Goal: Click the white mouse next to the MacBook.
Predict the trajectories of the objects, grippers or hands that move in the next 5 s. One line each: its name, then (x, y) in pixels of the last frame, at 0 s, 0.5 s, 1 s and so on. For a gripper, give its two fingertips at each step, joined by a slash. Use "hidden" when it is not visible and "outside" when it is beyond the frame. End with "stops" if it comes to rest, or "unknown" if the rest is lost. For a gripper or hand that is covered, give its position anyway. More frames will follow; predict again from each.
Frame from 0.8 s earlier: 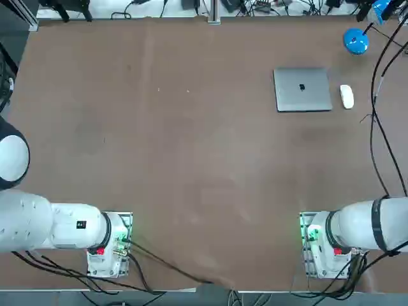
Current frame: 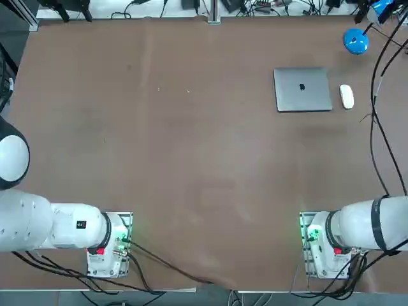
right gripper: (358, 22)/(381, 23) (355, 34)/(377, 37) (352, 51)/(369, 53) (350, 70)/(362, 71) (351, 83)/(357, 84) (350, 89)/(353, 89) (347, 92)/(351, 92) (345, 96)/(349, 97) (344, 100)/(348, 101) stops

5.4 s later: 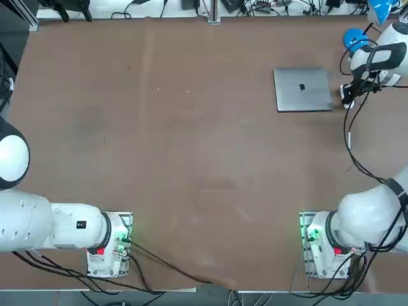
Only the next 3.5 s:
right gripper: (343, 103)/(347, 104) (344, 99)/(348, 100) (348, 90)/(352, 91) (358, 65)/(365, 65) (361, 40)/(376, 39) (357, 24)/(381, 23) (356, 22)/(380, 20) (355, 20)/(380, 18)

